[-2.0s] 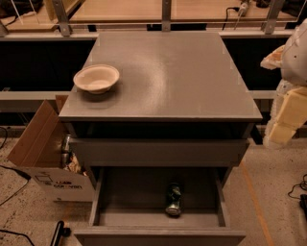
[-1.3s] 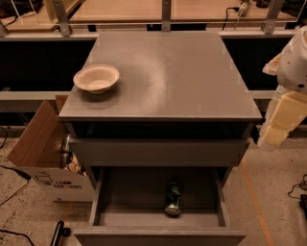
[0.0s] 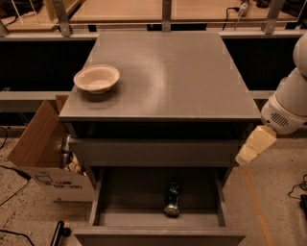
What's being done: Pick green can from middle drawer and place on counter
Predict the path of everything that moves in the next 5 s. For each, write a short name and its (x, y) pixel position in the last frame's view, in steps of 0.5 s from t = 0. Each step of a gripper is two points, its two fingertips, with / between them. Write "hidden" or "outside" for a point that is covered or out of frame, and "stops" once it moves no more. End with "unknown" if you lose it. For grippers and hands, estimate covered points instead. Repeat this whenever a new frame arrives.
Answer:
robot gripper: (240, 161)/(259, 129) (224, 165)/(251, 141) (207, 169)/(244, 154) (192, 177)/(238, 171) (184, 181)/(233, 178) (174, 182)/(223, 181) (154, 187)/(203, 190) (149, 190)/(197, 195) (149, 196)/(196, 200) (148, 201)/(196, 206) (145, 204)/(193, 209)

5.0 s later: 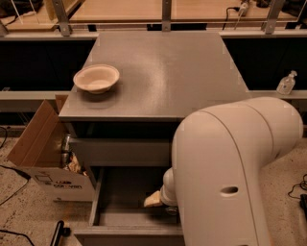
green can: (173, 199) (173, 199) (173, 199) (173, 198) (170, 193) (166, 187) (159, 185) (165, 194) (183, 197) (205, 178) (219, 150)
robot gripper: (145, 204)/(193, 209) (151, 206)/(188, 209) (158, 208)/(182, 209) (161, 208)/(182, 208) (158, 202)/(179, 203) (154, 194)/(174, 197) (148, 190)/(167, 194) (155, 201)/(167, 205) (174, 209)/(180, 208) (195, 191)/(200, 188) (210, 163)/(214, 162)

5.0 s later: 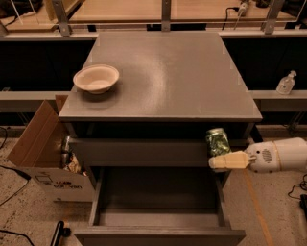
green can: (219, 150) (222, 141) (220, 141) (213, 139) (208, 118) (204, 91) (201, 70) (199, 69) (196, 73) (195, 77) (190, 82)
robot gripper: (210, 163)/(214, 162) (211, 149)/(215, 148) (209, 150)/(213, 149) (202, 151)/(207, 149) (197, 131)/(204, 129) (193, 103)/(205, 103) (188, 78)/(209, 82) (186, 77)/(208, 80) (184, 84)/(205, 85) (183, 88)/(204, 88) (177, 88)/(210, 87)

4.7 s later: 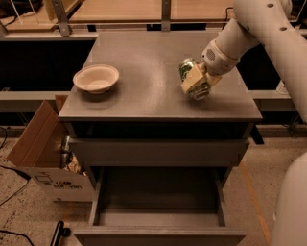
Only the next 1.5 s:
green can: (194, 79) (188, 83) (191, 83) (187, 84)
robot gripper: (183, 89)/(204, 89) (173, 87)/(213, 86) (169, 85)/(217, 85) (178, 76)/(225, 81)

